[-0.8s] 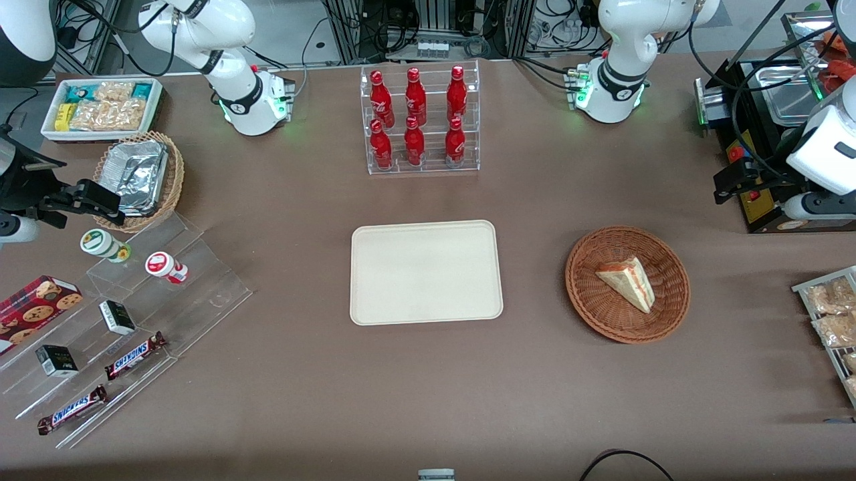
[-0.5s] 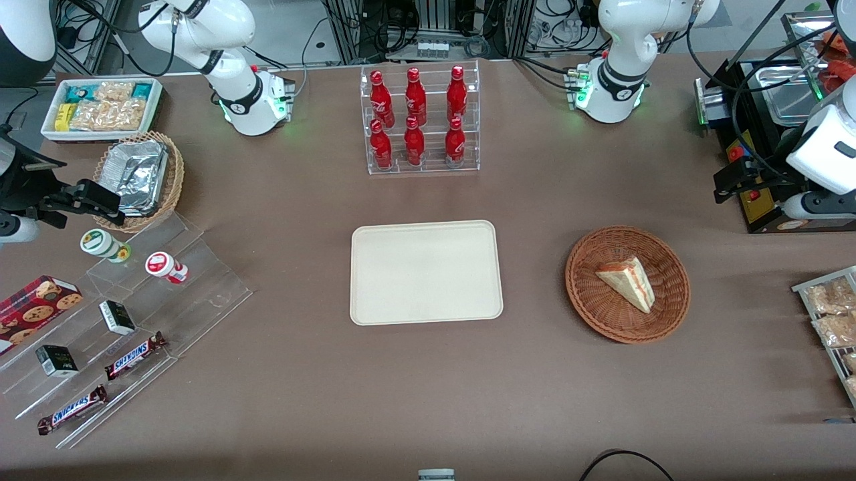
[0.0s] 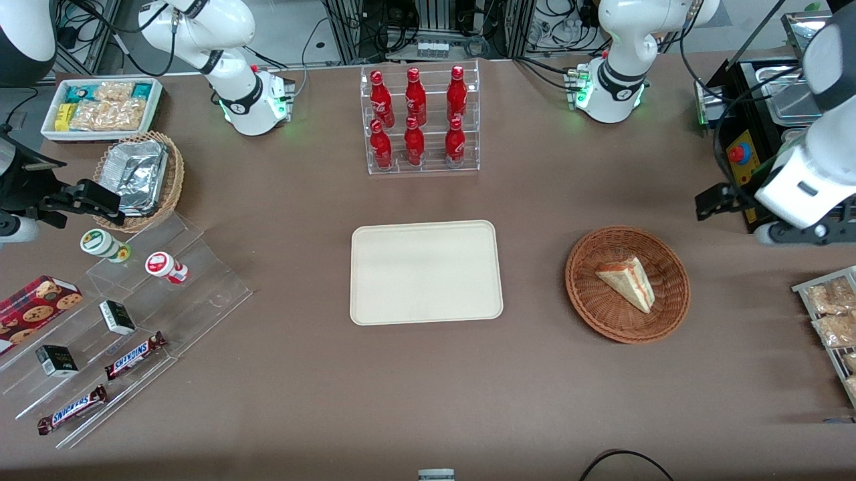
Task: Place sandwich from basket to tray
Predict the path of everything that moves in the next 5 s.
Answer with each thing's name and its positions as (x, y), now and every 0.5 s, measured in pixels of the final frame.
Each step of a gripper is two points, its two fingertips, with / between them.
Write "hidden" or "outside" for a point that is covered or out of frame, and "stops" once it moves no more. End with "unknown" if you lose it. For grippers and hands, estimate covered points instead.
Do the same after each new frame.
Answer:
triangular sandwich: (630, 282) (630, 282) (630, 282) (630, 282) (630, 282) (630, 282) (630, 284) (634, 273) (603, 258) (537, 249) (484, 256)
gripper: (699, 217)/(753, 215) (668, 255)/(711, 242) (641, 267)/(675, 248) (629, 273)/(660, 254) (622, 279)/(650, 260) (618, 284)/(644, 265) (623, 280)/(634, 272) (632, 272)/(638, 268) (615, 246)/(621, 243) (528, 225)/(535, 224) (468, 238)/(475, 237)

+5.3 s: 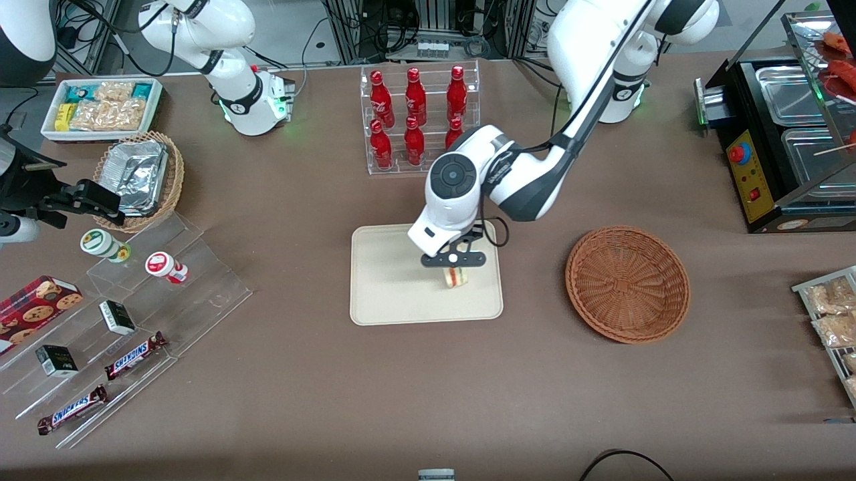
triangular sandwich: (453, 262) (443, 261) (433, 261) (428, 258) stops
gripper: (448, 244)/(454, 244) (430, 245)/(436, 245) (429, 251)/(435, 251) (416, 245)/(435, 246) (404, 245)/(440, 247) (434, 243)/(475, 239) (521, 230)/(568, 223) (609, 217)/(661, 212) (683, 196)/(738, 195) (716, 191)/(771, 189) (722, 187)/(779, 184)

